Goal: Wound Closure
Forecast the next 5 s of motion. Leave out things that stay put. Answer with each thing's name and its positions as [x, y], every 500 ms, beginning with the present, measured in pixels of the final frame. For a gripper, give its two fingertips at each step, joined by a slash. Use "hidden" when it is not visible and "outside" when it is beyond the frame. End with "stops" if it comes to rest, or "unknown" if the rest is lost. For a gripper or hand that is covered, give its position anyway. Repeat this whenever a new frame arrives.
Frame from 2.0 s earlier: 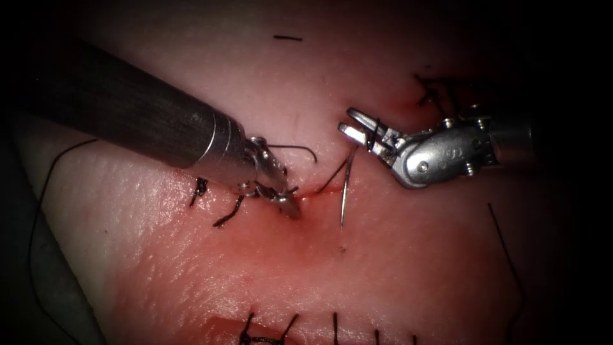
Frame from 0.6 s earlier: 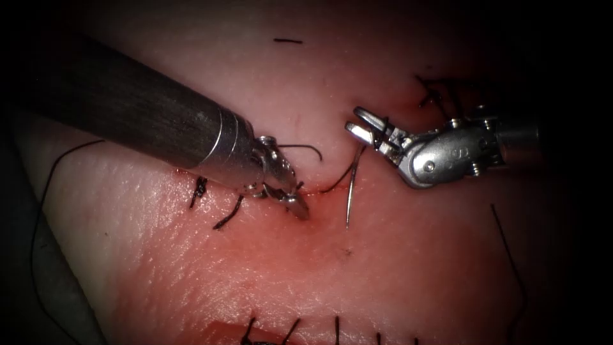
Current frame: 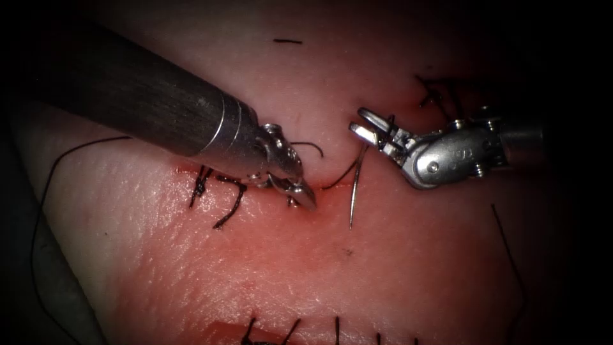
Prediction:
curved suture needle: [356, 184] [358, 185] [357, 186] [357, 187] [348, 177] [338, 166] [325, 158] [312, 159] [304, 163] [311, 164] [329, 156]
black suture thread: [363, 151] [364, 151] [362, 148] [360, 145] [350, 139] [339, 133] [327, 131] [316, 132] [309, 135] [321, 140] [336, 136]
left gripper: [316, 205]/[313, 208] [319, 206]/[316, 209] [316, 195]/[321, 198] [313, 183]/[326, 186] [311, 182]/[323, 186] [308, 183]/[319, 189] [306, 185]/[315, 191] [304, 183]/[313, 190] [302, 181]/[313, 186] [294, 186]/[305, 191] [291, 204]/[288, 207]
right gripper: [359, 111]/[351, 126] [362, 111]/[353, 127] [360, 112]/[351, 128] [359, 114]/[349, 129] [348, 107]/[339, 123] [336, 99]/[326, 114] [322, 92]/[312, 107] [307, 103]/[298, 117] [295, 125]/[288, 140] [305, 142]/[297, 156] [322, 135]/[314, 149]

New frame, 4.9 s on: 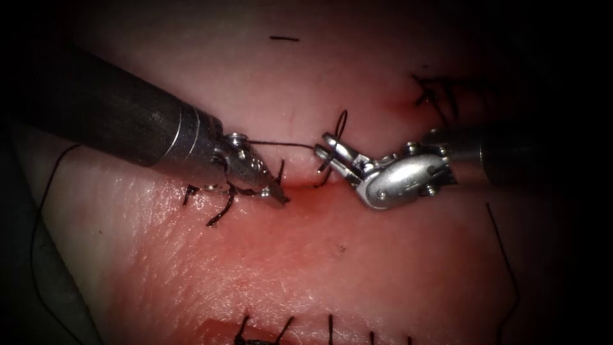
curved suture needle: [329, 156] [325, 156] [326, 152] [326, 148] [322, 143] [319, 139] [314, 137] [309, 137] [304, 137] [303, 142] [303, 157]
black suture thread: [337, 137] [332, 133] [332, 129] [330, 125] [325, 120] [319, 115] [312, 113] [304, 112] [296, 111] [294, 111] [291, 116]
left gripper: [287, 201]/[284, 204] [305, 213]/[302, 218] [304, 191]/[305, 240] [303, 185]/[306, 255] [306, 210]/[308, 253] [310, 235]/[310, 252] [310, 246]/[309, 253] [307, 247]/[306, 255] [305, 249]/[303, 256] stops
right gripper: [324, 136]/[315, 149] [317, 132]/[310, 146] [317, 126]/[311, 140] [316, 117]/[310, 132] [310, 107]/[306, 121] [305, 96]/[302, 110] [298, 92]/[295, 105] [290, 93]/[288, 104] [282, 93]/[281, 103] [280, 97]/[280, 108] [278, 110]/[279, 121]

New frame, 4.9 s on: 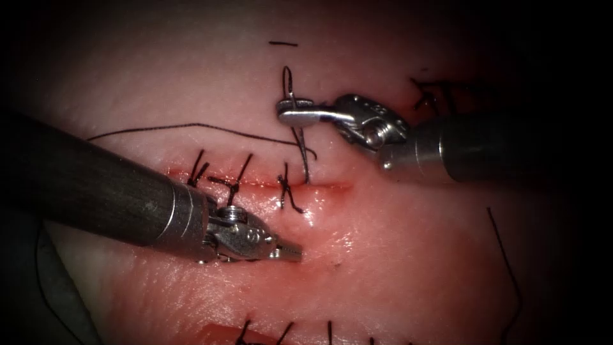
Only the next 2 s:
curved suture needle: [303, 153] [303, 171] [305, 198] [306, 218] [304, 231]
black suture thread: [292, 115] [288, 121] [287, 131] [292, 139] [299, 149]
right gripper: [279, 106]/[280, 117] [276, 124]/[276, 135] [282, 161]/[283, 170] [284, 178]/[286, 183] [285, 194]/[285, 197]

